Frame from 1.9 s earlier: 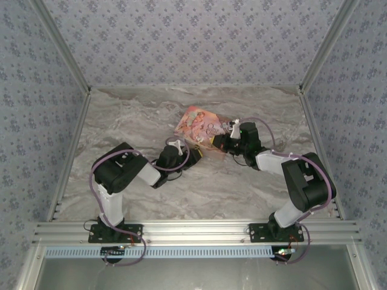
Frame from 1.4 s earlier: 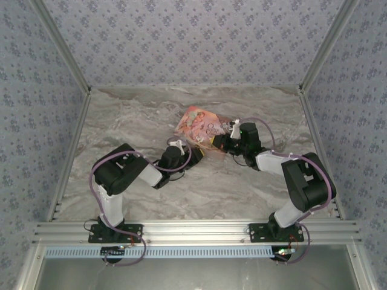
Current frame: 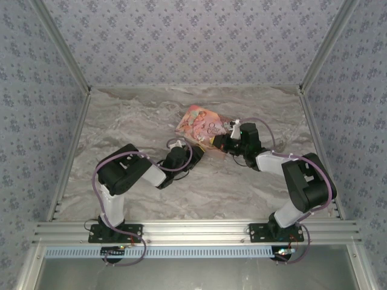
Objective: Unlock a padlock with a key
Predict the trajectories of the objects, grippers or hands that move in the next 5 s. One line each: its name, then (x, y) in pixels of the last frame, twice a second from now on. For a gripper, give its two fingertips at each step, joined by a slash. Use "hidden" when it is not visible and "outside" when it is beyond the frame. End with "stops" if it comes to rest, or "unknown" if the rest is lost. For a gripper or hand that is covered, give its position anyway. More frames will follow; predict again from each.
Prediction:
small padlock: (200, 146) (200, 146) (201, 145) (201, 145) (201, 145) (201, 144) (198, 138) (198, 138) (200, 137) (200, 135) (200, 134)
small silver key: (209, 138) (209, 138) (209, 139) (213, 147) (211, 158) (207, 158) (211, 152) (204, 156) (204, 150) (206, 147) (206, 144)
robot's left gripper: (201, 151)/(203, 148) (201, 152)/(203, 148) (203, 150)/(204, 148) (202, 149)/(203, 148) (203, 150)/(204, 149) (203, 150)/(204, 150) (201, 143)/(202, 143) (201, 144)/(202, 143) (202, 143)/(203, 142) (203, 140)/(203, 139) (203, 139)/(204, 138)
robot's right gripper: (211, 139)/(211, 139) (211, 139)/(211, 139) (211, 139)/(211, 139) (219, 140)/(219, 140) (212, 163)/(213, 163) (207, 160)/(208, 161) (214, 152)/(214, 152) (206, 157)/(206, 157) (206, 151)/(206, 151) (208, 147)/(208, 148) (209, 145)/(209, 145)

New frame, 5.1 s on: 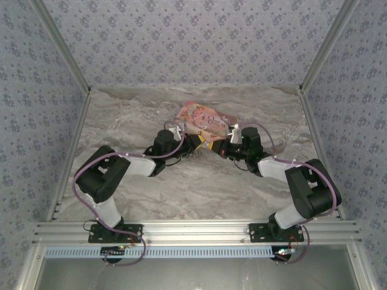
small padlock: (200, 134) (200, 133) (200, 133) (198, 128) (198, 125) (200, 125) (200, 124) (200, 124) (200, 125) (200, 127) (202, 132)
small silver key: (206, 143) (206, 144) (206, 144) (204, 139) (205, 136) (206, 136) (206, 134) (207, 133) (206, 134) (205, 136) (207, 140)
robot's left gripper: (203, 138)/(204, 138) (204, 139)/(204, 138) (204, 138)/(205, 138) (203, 133)/(203, 132) (204, 129)/(204, 129) (206, 131)/(206, 131) (206, 129)/(206, 129) (206, 129)/(207, 128) (206, 127)/(206, 127) (205, 128)/(206, 127) (207, 138)/(208, 137)
robot's right gripper: (208, 145)/(209, 145) (208, 146)/(208, 146) (208, 145)/(208, 145) (205, 140)/(206, 140) (206, 136)/(206, 136) (208, 137)/(208, 137) (208, 134)/(208, 134) (209, 132)/(209, 132) (207, 130)/(207, 130) (207, 131)/(207, 131) (208, 141)/(211, 142)

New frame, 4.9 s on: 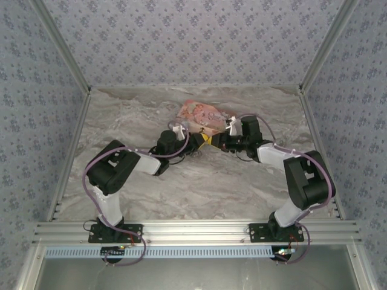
pink illustrated diary: (206, 122) (210, 127) stops
small padlock: (202, 130) (202, 139) (203, 144) (204, 145) (203, 144) stops
small silver key: (206, 139) (212, 145) (210, 150) (205, 148) (203, 146) (202, 144) (202, 143) (203, 144) (205, 146) (208, 150) (205, 153)
robot's left gripper: (207, 137)/(207, 136) (206, 146)/(206, 145) (206, 150)/(206, 149) (206, 149)/(206, 148) (206, 148)/(207, 146) (206, 147)/(206, 145) stops
robot's right gripper: (208, 140)/(210, 141) (215, 143)/(220, 143) (208, 159)/(214, 152) (209, 158)/(213, 149) (209, 156)/(212, 148) (208, 149)/(208, 148) (208, 149)/(208, 149) (208, 149)/(208, 149) (208, 150)/(209, 149) (208, 153)/(214, 148) (209, 160)/(218, 150)

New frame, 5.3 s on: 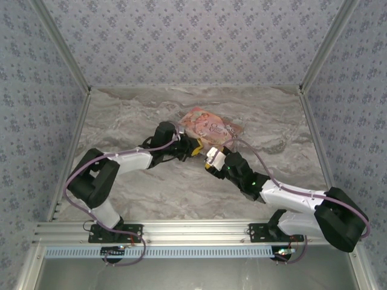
small padlock: (201, 141) (200, 138) (200, 137) (200, 136) (200, 135) stops
small silver key: (203, 153) (204, 151) (203, 149) (203, 147) (203, 145) (202, 145) (202, 144) (201, 143) (201, 142) (201, 140) (200, 138)
robot's right gripper: (208, 160)/(218, 148) (208, 158)/(217, 146) (205, 153)/(212, 143) (205, 151)/(212, 141) (207, 149)/(214, 140) (207, 150)/(214, 140) (204, 149)/(211, 139) (203, 148)/(210, 138) (203, 148)/(208, 140) (203, 144)/(205, 140) (204, 142)/(205, 140)

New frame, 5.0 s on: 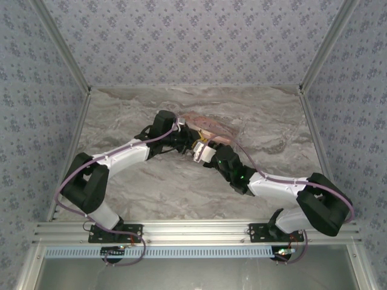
small padlock: (200, 132) (200, 130) (200, 130) (199, 130) (199, 130) (198, 130) (196, 130) (196, 131) (196, 130) stops
robot's right gripper: (204, 142)/(205, 140) (204, 139)/(204, 139) (204, 138)/(204, 138) (202, 139)/(202, 139) (203, 138)/(203, 138) (203, 139)/(203, 139) (207, 144)/(215, 139) (206, 148)/(210, 146) (201, 145)/(203, 144) (200, 142)/(201, 141) (199, 140)/(200, 139)

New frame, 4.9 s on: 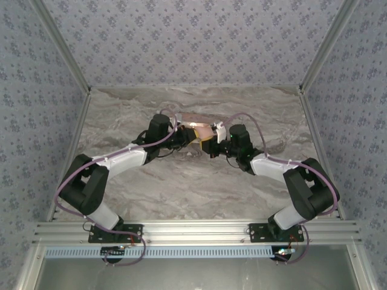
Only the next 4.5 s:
small padlock: (193, 128) (193, 129) (192, 130) (193, 131) (193, 132) (192, 131) (192, 130) (191, 129) (192, 132) (195, 136)
robot's right gripper: (199, 140)/(200, 140) (199, 143)/(203, 140) (203, 153)/(211, 146) (199, 151)/(206, 141) (198, 144)/(201, 140) (199, 142)/(199, 142) (199, 140)/(200, 139) (198, 140)/(199, 139) (198, 138)/(198, 138) (199, 141)/(199, 141)

